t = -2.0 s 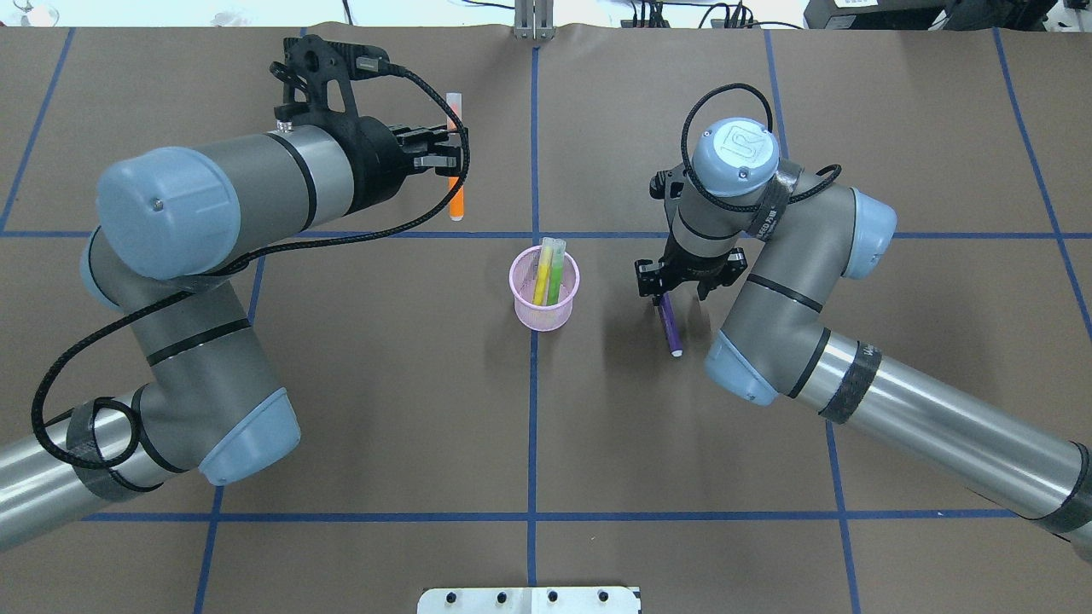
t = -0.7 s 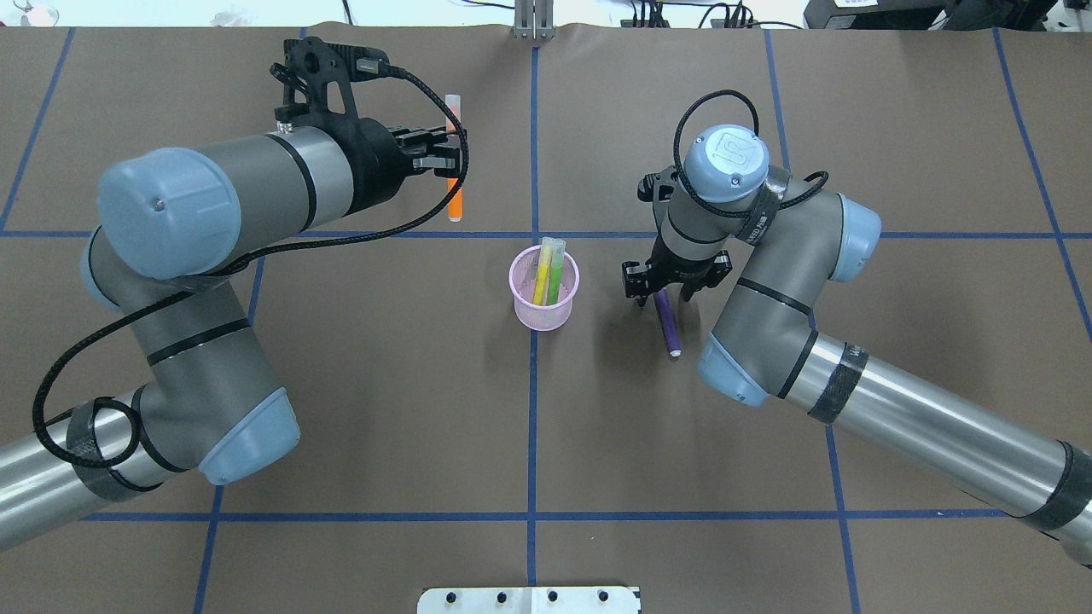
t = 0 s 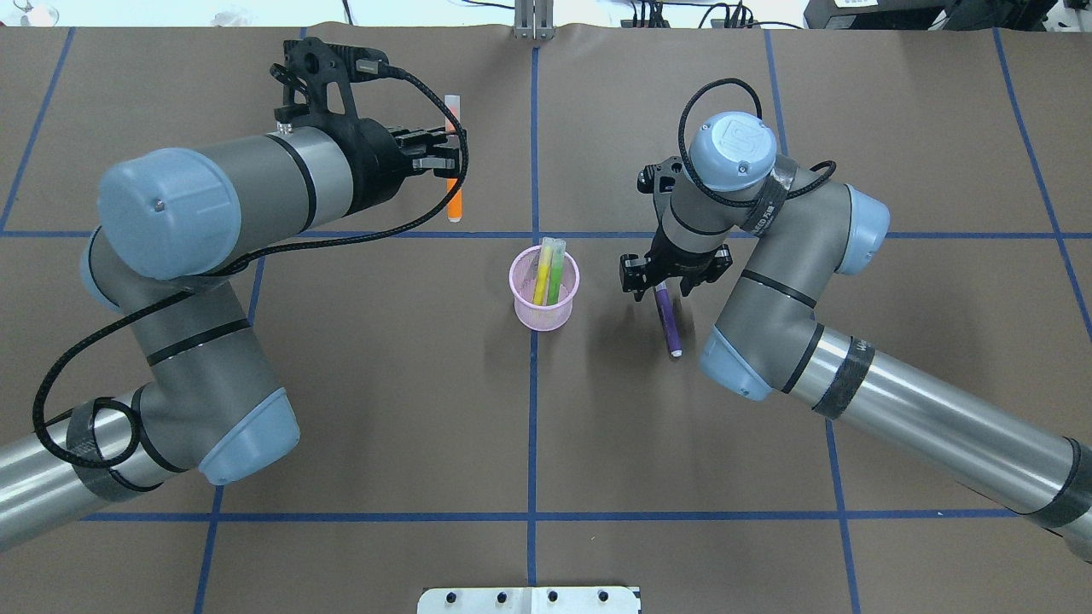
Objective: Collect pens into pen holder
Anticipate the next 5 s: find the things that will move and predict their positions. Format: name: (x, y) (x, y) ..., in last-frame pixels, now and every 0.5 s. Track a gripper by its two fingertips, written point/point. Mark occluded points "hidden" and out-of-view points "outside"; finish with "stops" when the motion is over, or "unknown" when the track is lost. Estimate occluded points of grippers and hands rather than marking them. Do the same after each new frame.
orange highlighter pen: (454, 159) (454, 159) (454, 159) (454, 159) (457, 159) (483, 184) (512, 211) (525, 220) (526, 224) (529, 236) (540, 267)
purple highlighter pen: (667, 317) (667, 317) (667, 317) (667, 317) (670, 304) (677, 258) (683, 217) (685, 198) (683, 193) (679, 189) (670, 177)
robot's left gripper: (451, 137)/(463, 139) (451, 137)/(464, 140) (451, 137)/(464, 140) (452, 138)/(464, 140) (453, 138)/(465, 141) (473, 151)/(485, 153) (511, 197)/(524, 200) (522, 199)/(534, 202) (523, 204)/(535, 206) (526, 215)/(538, 217) (515, 202)/(576, 213)
robot's right gripper: (637, 297)/(680, 293) (641, 299)/(680, 295) (645, 301)/(678, 297) (652, 301)/(673, 299) (659, 291)/(670, 290) (662, 240)/(674, 239) (671, 193)/(683, 193) (672, 178)/(684, 178) (670, 174)/(682, 174) (666, 172)/(678, 172) (657, 160)/(669, 159)

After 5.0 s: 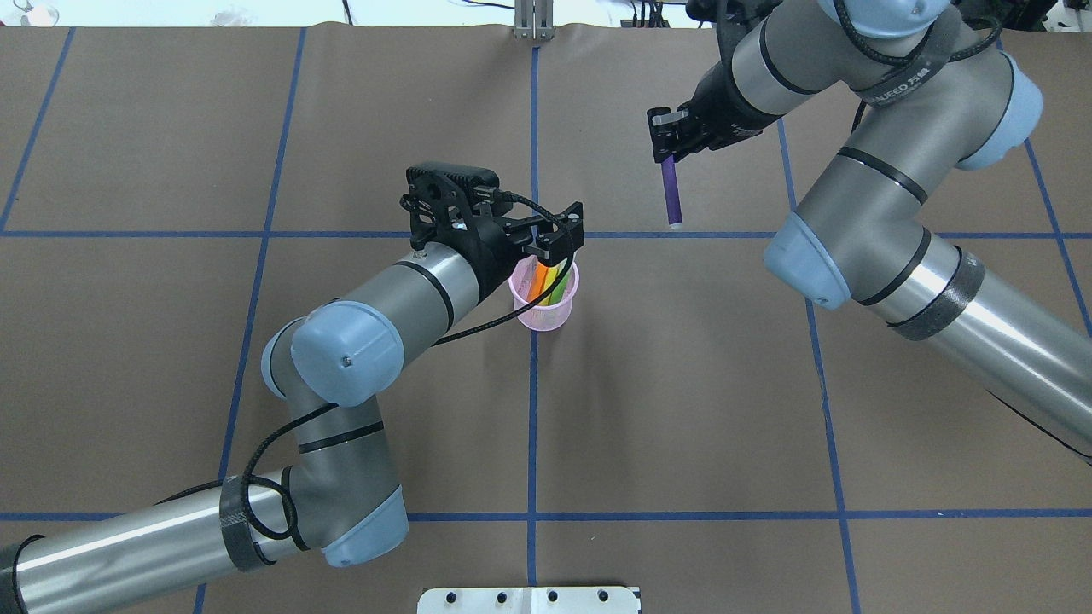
purple highlighter pen: (669, 176) (630, 149) (565, 168) (532, 198) (532, 231) (533, 240) (544, 271) stops
robot's left gripper: (514, 199)/(576, 210) (441, 140)/(509, 146) (316, 96)/(388, 101) (274, 100)/(345, 108) (263, 108)/(333, 116) (262, 110)/(332, 118) (262, 110)/(332, 118) (227, 87)/(299, 95) (111, 48)/(183, 83) outside/(13, 145) outside
robot's right gripper: (656, 158)/(668, 157) (619, 131)/(631, 130) (551, 152)/(564, 149) (522, 183)/(534, 179) (520, 218)/(533, 214) (518, 223)/(532, 219) (496, 229)/(553, 213) (519, 202)/(585, 186) (671, 139)/(741, 135) (842, 168)/(909, 165) (975, 200)/(1042, 193)

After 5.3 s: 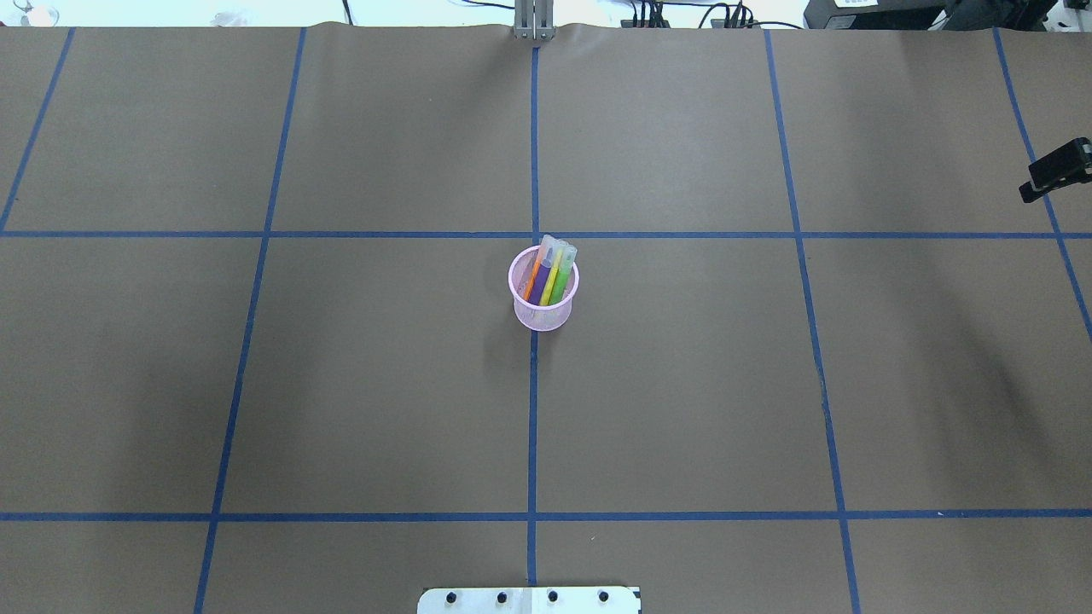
robot's right gripper: (1022, 201)/(1090, 195) (1090, 197)/outside outside outside outside outside outside outside outside outside outside

